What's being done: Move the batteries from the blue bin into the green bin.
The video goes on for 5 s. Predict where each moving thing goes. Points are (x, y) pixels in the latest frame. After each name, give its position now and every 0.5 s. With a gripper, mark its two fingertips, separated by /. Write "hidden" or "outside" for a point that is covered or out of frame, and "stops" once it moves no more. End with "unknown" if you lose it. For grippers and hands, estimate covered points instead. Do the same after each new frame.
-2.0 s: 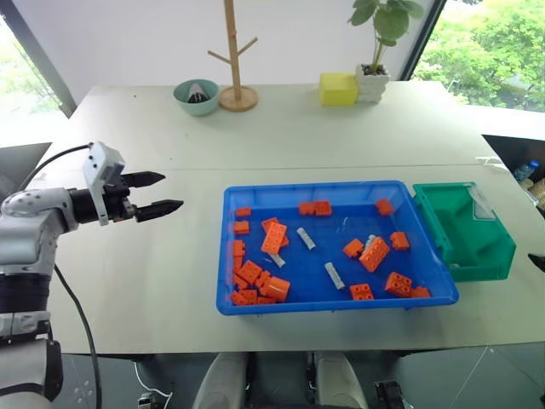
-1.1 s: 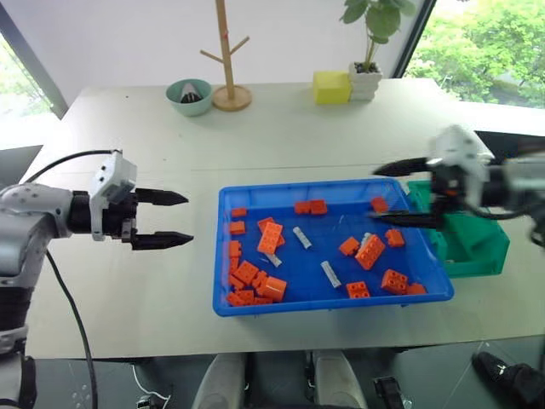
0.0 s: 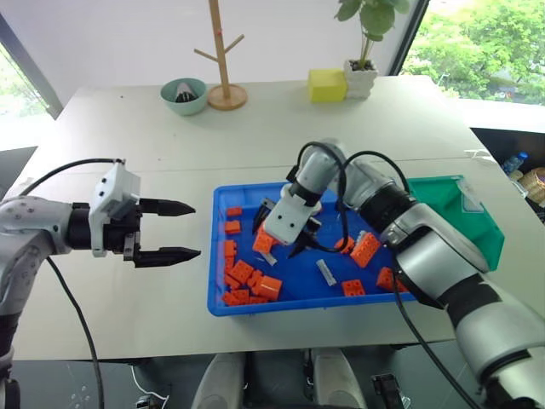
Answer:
long orange brick: (265, 237) (264, 237) (259, 237) (242, 221) stops
flat orange brick: (267, 231) hidden hidden (261, 231) (263, 231) (267, 231) (271, 235) (280, 238) (286, 251) stops
left gripper: (196, 210)/(201, 252) (200, 208)/(206, 250) (199, 208)/(206, 249) (201, 205)/(208, 246) (204, 206)/(209, 248) (216, 205)/(217, 247) (219, 206)/(216, 248) (219, 204)/(217, 246) (224, 203)/(223, 245) (224, 207)/(221, 248) (221, 205)/(219, 247)
right gripper: (253, 233)/(288, 257) (247, 233)/(281, 252) (253, 233)/(269, 241) (235, 216)/(250, 228) (218, 170)/(227, 212) (257, 215)/(244, 250) (266, 233)/(254, 267) (267, 223)/(257, 256) (271, 204)/(256, 236) (255, 233)/(244, 267) (267, 228)/(255, 260)

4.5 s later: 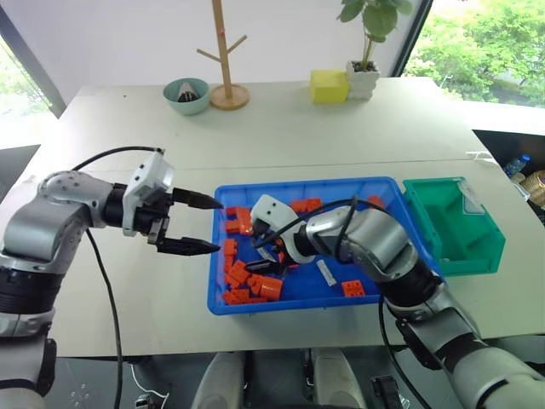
grey battery: (267, 256) (265, 256) (268, 255) (267, 255) (270, 255) (264, 230) (422, 184) (445, 252) hidden hidden hidden
flat orange brick: (287, 252) (288, 251) (288, 252) (289, 252) (294, 253) (296, 252) stops
left gripper: (224, 207)/(221, 248) (221, 205)/(219, 247) (223, 200)/(221, 242) (223, 200)/(221, 242) (223, 199)/(221, 241) (225, 199)/(222, 241) (227, 198)/(223, 240) (229, 196)/(226, 237) (232, 193)/(228, 234) stops
right gripper: (255, 233)/(244, 267) (267, 228)/(255, 260) (261, 222)/(250, 253) (259, 236)/(251, 259) (265, 248)/(264, 260) (259, 225)/(255, 231) (416, 176)/(412, 181) (456, 191)/(431, 213) (336, 183)/(313, 210) (314, 201)/(297, 224) (305, 208)/(292, 229)

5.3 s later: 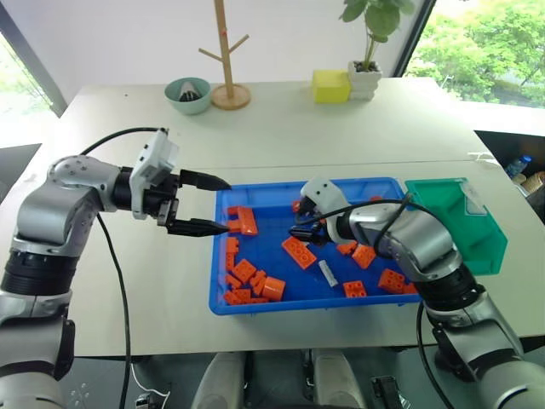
grey battery: (300, 236) (302, 230) (302, 229) (301, 233) (301, 233) (304, 230) (351, 191) (393, 209) (436, 227) (462, 238) (462, 238)
flat orange brick: (299, 252) (298, 253) (298, 253) (298, 253) (298, 253) (299, 263) (304, 264) stops
left gripper: (232, 187)/(230, 229) (234, 185)/(232, 227) (235, 183)/(234, 225) (237, 182)/(235, 224) (237, 182)/(234, 224) (237, 181)/(234, 224) (238, 183)/(235, 225) (240, 184)/(236, 226) (242, 185)/(236, 227) (245, 185)/(239, 228) (246, 182)/(240, 226)
right gripper: (299, 213)/(289, 232) (300, 216)/(294, 227) (303, 215)/(298, 225) (303, 211)/(292, 229) (296, 216)/(289, 232) (301, 226)/(300, 233) (350, 186)/(347, 193) (352, 209)/(341, 220) (354, 232)/(335, 247) (345, 255)/(325, 272) (338, 262)/(326, 272)

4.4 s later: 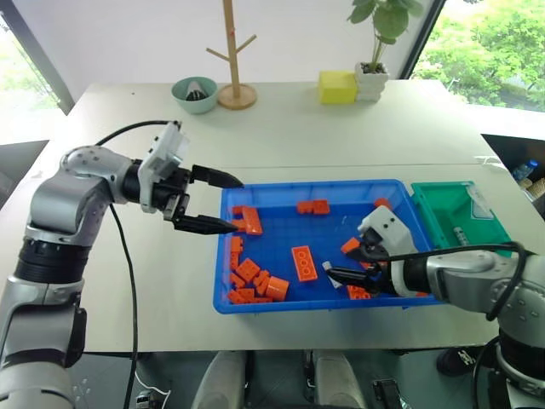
grey battery: (332, 275) (333, 273) (333, 257) (390, 250) (446, 242) hidden hidden hidden hidden hidden (444, 244)
left gripper: (244, 186)/(238, 228) (246, 183)/(240, 226) (248, 181)/(242, 224) (251, 179)/(245, 222) stops
right gripper: (347, 253)/(325, 272) (339, 261)/(326, 272) (333, 252)/(326, 258) (400, 222)/(382, 231) (467, 193)/(438, 204) (393, 233)/(365, 255) (390, 245)/(366, 270) (385, 237)/(373, 269) (377, 227)/(381, 266) (369, 221)/(386, 264) (359, 230)/(384, 262)

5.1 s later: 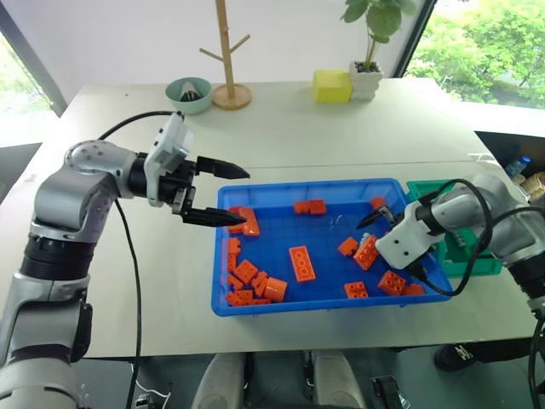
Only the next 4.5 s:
grey battery: (444, 244) (442, 243) hidden (442, 243) (443, 243) (445, 244) (445, 244) (446, 243) (450, 247) (462, 257)
grey battery: (363, 244) hidden (368, 245) (365, 244) (364, 243) (365, 244) (364, 239) (410, 219) (440, 220) (439, 216)
long orange brick: (368, 252) (367, 247) (327, 229) (297, 219) (297, 221) (297, 221) (297, 221) (298, 221) (301, 222) (304, 222)
left gripper: (250, 176)/(247, 220) (250, 173)/(246, 217) (251, 171)/(248, 215) (251, 170)/(248, 214) (251, 169)/(248, 213) (251, 168)/(249, 213) (252, 165)/(250, 210) (253, 166)/(250, 210) (252, 168)/(249, 211) (221, 174)/(223, 212)
right gripper: (356, 228)/(382, 261) (361, 232)/(379, 253) (331, 220)/(338, 236) (338, 214)/(351, 242) (355, 214)/(377, 248) (354, 225)/(375, 250) (358, 232)/(369, 245) (411, 215)/(411, 224) (468, 192)/(455, 218) (498, 214)/(484, 236)

